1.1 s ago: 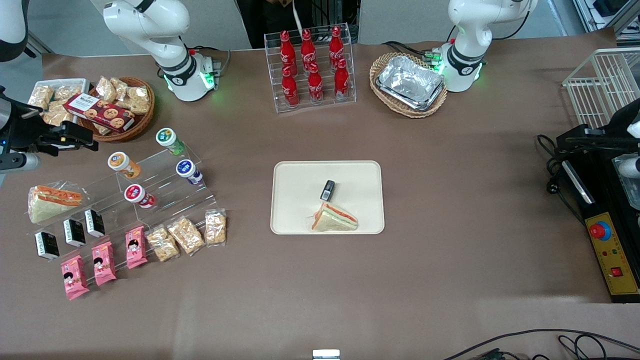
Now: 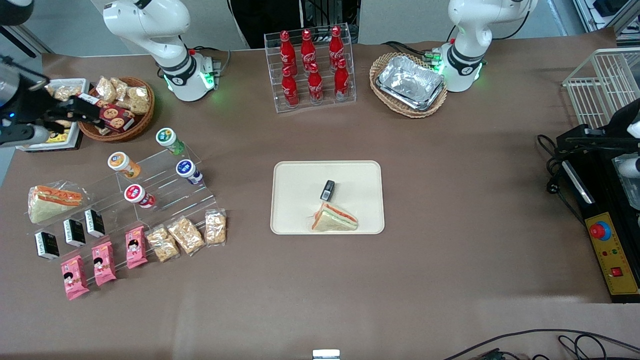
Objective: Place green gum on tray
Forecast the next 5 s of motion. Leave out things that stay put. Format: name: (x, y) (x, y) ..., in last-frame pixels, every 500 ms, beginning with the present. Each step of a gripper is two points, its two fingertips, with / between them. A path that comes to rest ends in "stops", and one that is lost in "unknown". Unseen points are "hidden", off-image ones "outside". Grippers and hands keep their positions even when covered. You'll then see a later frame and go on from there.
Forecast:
green gum bottle: (170, 141) (170, 141) (170, 141) (170, 141) (170, 141) (170, 141) (169, 141) (161, 140) (141, 140) (148, 132) (213, 138)
gripper: (67, 131)/(103, 125) (101, 127)/(135, 122) (131, 138)/(162, 133) (143, 142)/(172, 137) (152, 143)/(179, 139) (161, 144)/(185, 140) (166, 142)/(182, 140) (153, 140)/(170, 137) (129, 137)/(148, 133) (121, 129)/(142, 125) (210, 133)/(230, 132)

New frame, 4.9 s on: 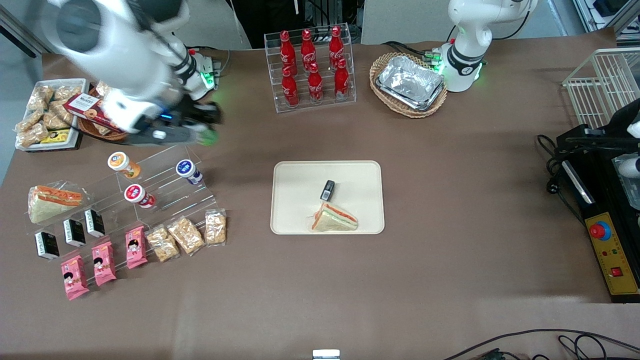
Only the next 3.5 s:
green gum bottle: (203, 133) (268, 164) (283, 174) stops
gripper: (194, 128)/(215, 127) (263, 161)/(280, 162) (274, 173)/(289, 173) (279, 176)/(295, 177) (271, 177)/(297, 178) (219, 163)/(250, 163) (139, 156)/(174, 151) (84, 153)/(122, 148)

